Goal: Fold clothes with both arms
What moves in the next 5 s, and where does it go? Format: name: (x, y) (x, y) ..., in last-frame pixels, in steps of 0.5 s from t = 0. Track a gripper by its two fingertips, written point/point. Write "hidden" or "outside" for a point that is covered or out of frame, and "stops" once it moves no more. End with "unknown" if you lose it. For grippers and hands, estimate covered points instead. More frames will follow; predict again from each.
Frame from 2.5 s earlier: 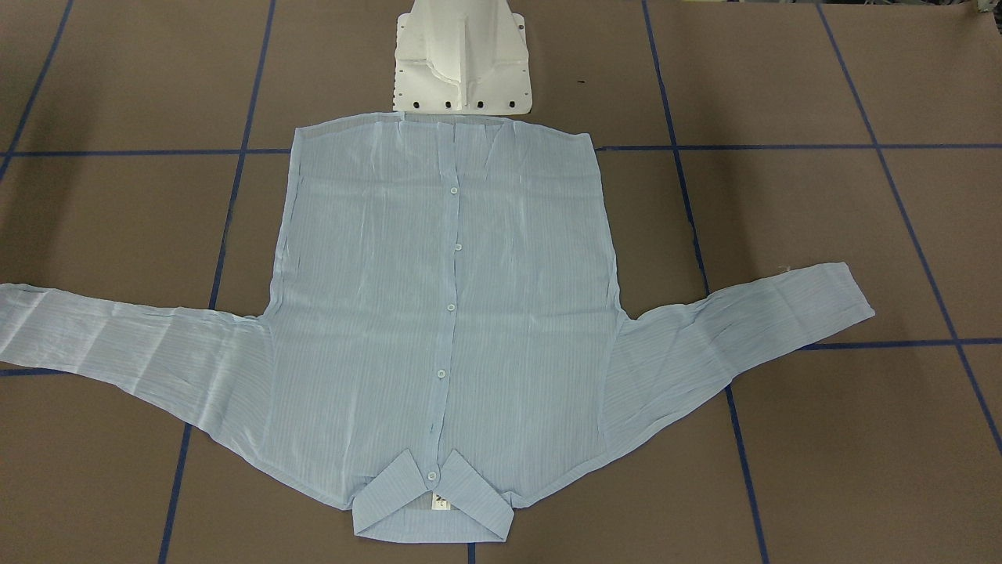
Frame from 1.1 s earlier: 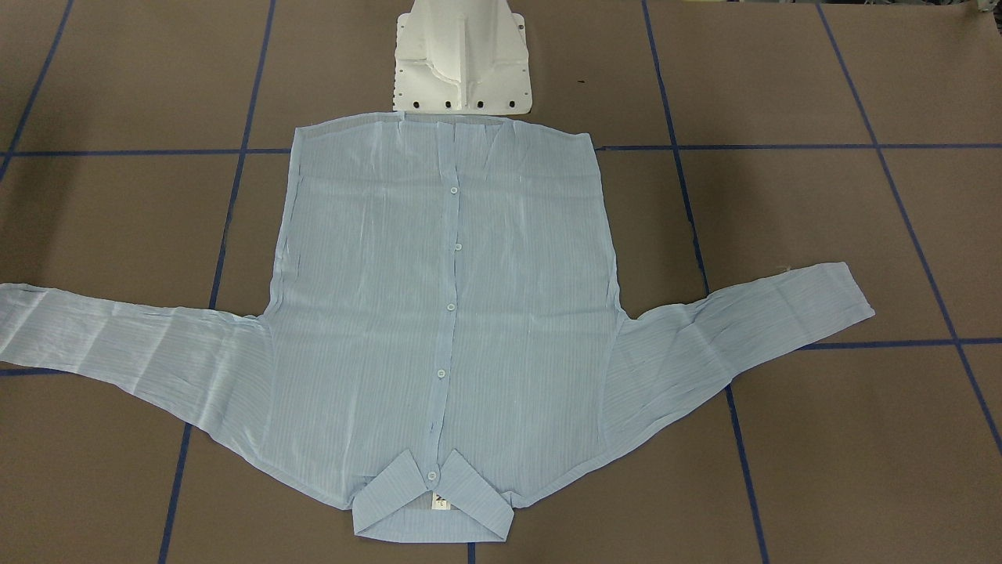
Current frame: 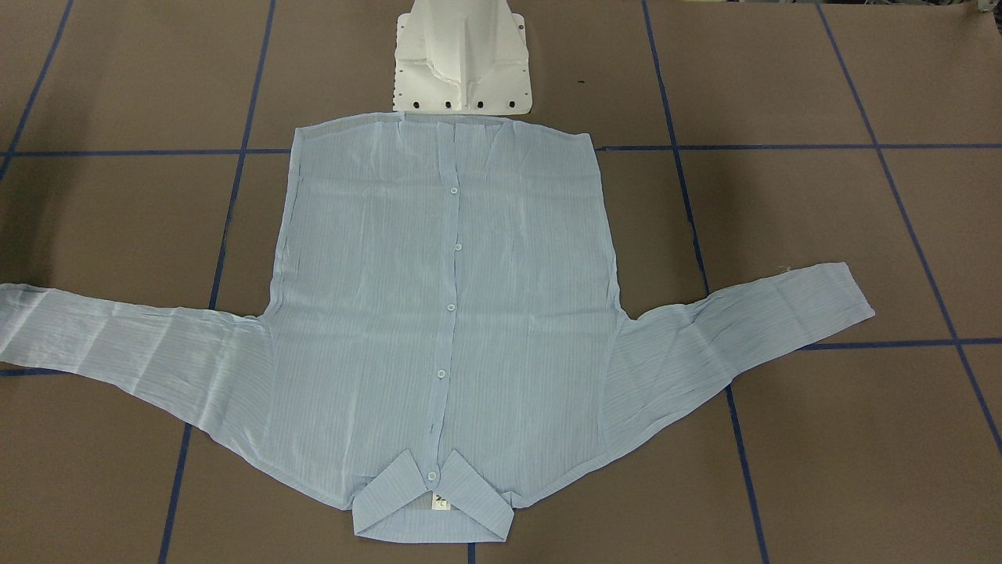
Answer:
light blue button-up shirt: (443, 323) (443, 323) (443, 323) (443, 323) (443, 323) (443, 323) (443, 323) (443, 323) (443, 323) (453, 323) (466, 323)
robot's right gripper: outside (2, 314)/outside (3, 314)/outside outside outside (4, 315)/outside (7, 314)/outside (3, 314)/outside outside (35, 306)/(34, 306) (207, 308)/(206, 308)

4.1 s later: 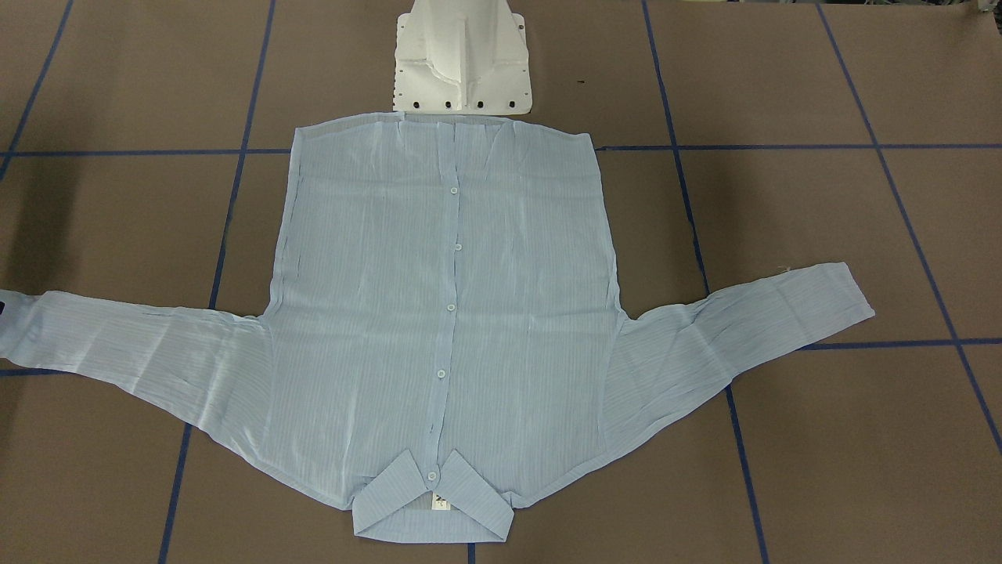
light blue button-up shirt: (443, 323) (456, 323) (469, 323) (474, 323) stops
robot's left gripper: outside outside outside outside outside outside outside/(987, 271) (930, 282)/(886, 288) (869, 270)/(835, 281) (861, 266)/(831, 277) (857, 266)/(831, 275)
robot's right gripper: outside (57, 308)/(57, 308) (256, 307)/(255, 308) (451, 330)/(450, 330) (512, 354)/(512, 354) (586, 349)/(547, 361) (565, 328)/(504, 344) (456, 314)/(389, 323) (325, 287)/(252, 299) (289, 275)/(215, 288) (286, 274)/(213, 287)

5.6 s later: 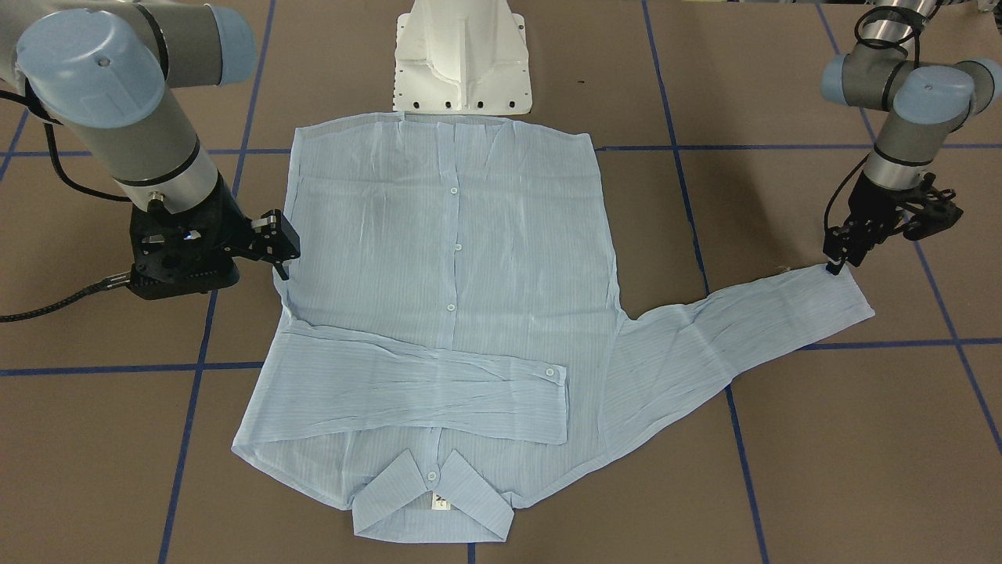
light blue button-up shirt: (478, 323) (478, 323) (478, 323) (477, 323) (474, 324) (468, 325) (455, 325) (443, 326) stops
robot's left gripper: (853, 267)/(832, 275) (851, 268)/(833, 275) (843, 271)/(836, 273) (832, 272)/(832, 272) (824, 283)/(824, 283) (775, 318)/(775, 318) (657, 296)/(657, 296) (555, 273)/(555, 273) (500, 258)/(500, 258) (417, 311)/(417, 311) (353, 307)/(341, 314)
robot's right gripper: (285, 275)/(211, 288) (284, 275)/(210, 288) (283, 276)/(209, 288) (270, 277)/(196, 288) (198, 272)/(122, 281) (104, 260)/(27, 273) (71, 249)/outside (67, 248)/outside (66, 248)/outside (69, 250)/outside (72, 261)/outside

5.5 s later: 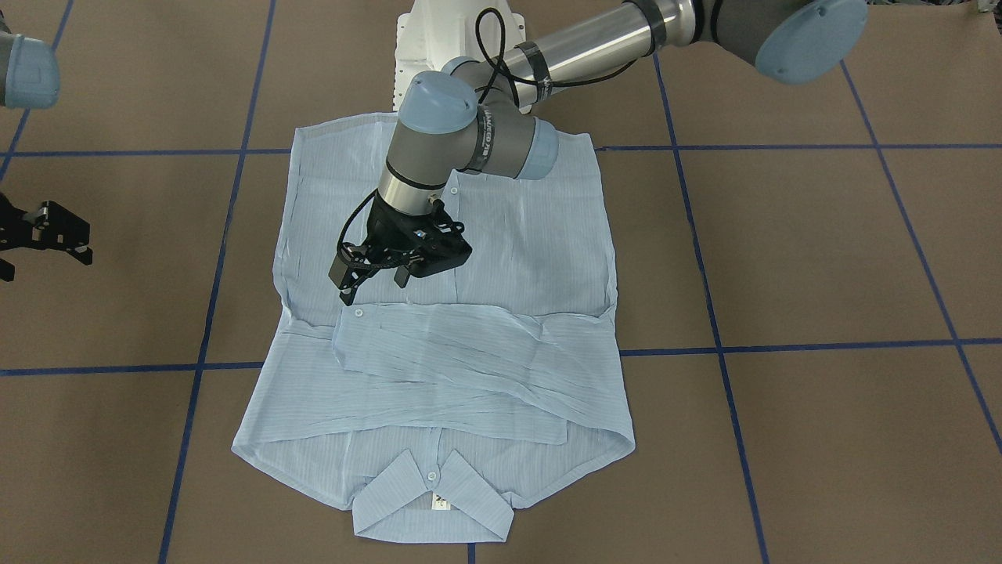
robot's left gripper: (394, 289)/(345, 304) (471, 254)/(420, 261) (533, 188)/(478, 188) (538, 165)/(482, 164) stops
robot's right gripper: (87, 260)/(15, 275) (171, 254)/(110, 265) (244, 210)/(193, 215) (304, 157)/(257, 161) (314, 143)/(268, 146) (329, 130)/(282, 131) (331, 129)/(286, 129) (322, 136)/(281, 135) (314, 146)/(275, 144) stops

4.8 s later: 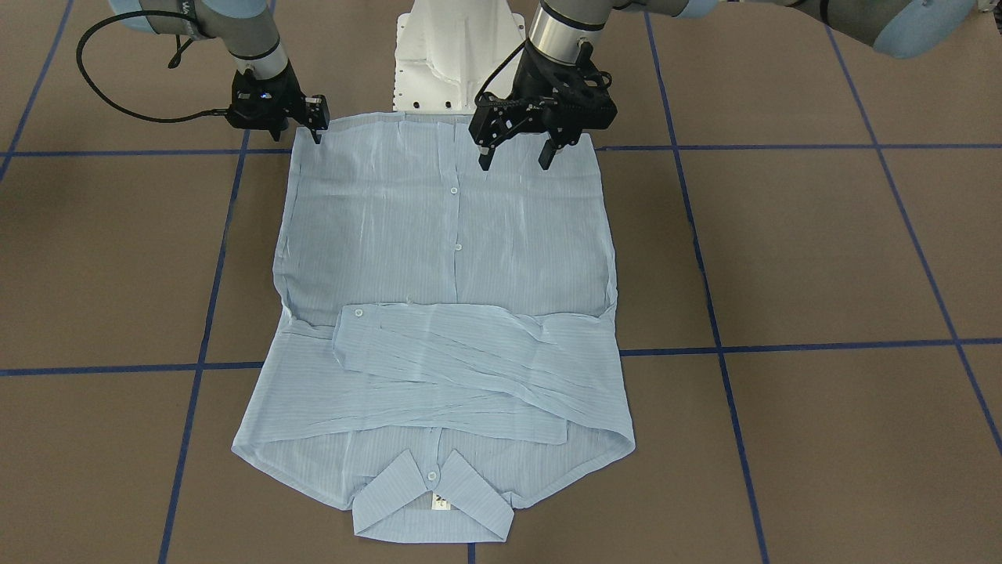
robot's left gripper: (540, 169)/(484, 169) (539, 170)/(484, 169) (539, 170)/(484, 170) (542, 171)/(487, 171) (577, 172)/(529, 172) (612, 159)/(572, 165) (605, 145)/(571, 153) (596, 144)/(568, 150) stops
robot's right gripper: (317, 142)/(280, 139) (314, 144)/(279, 142) (306, 145)/(290, 144) (300, 143)/(300, 143) (309, 142)/(309, 142) stops

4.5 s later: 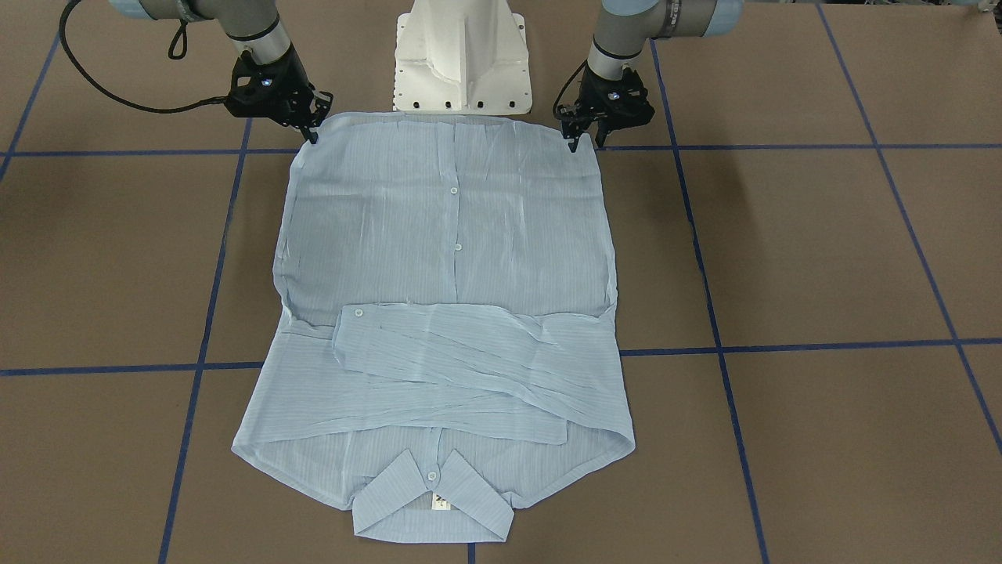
light blue button-up shirt: (441, 326) (441, 326) (441, 326) (441, 326) (441, 328) (441, 332) (441, 341) (441, 350) (441, 365) (439, 380) (438, 393)
robot's left gripper: (596, 149)/(572, 152) (597, 150)/(574, 154) (591, 151)/(576, 153) (581, 150)/(581, 150) (584, 149)/(584, 149) (598, 163)/(597, 163) (605, 168)/(605, 168) (623, 185)/(622, 185) (615, 213)/(615, 213) (631, 266)/(631, 266) (622, 332)/(622, 332)
robot's right gripper: (313, 142)/(313, 142) (312, 143)/(312, 143) (311, 145)/(311, 145) (311, 148)/(311, 148) (311, 155)/(311, 155) (306, 163)/(306, 163) (299, 168)/(299, 168) (274, 190)/(274, 190) (274, 242)/(274, 242) (241, 288)/(241, 288) (239, 331)/(239, 331)

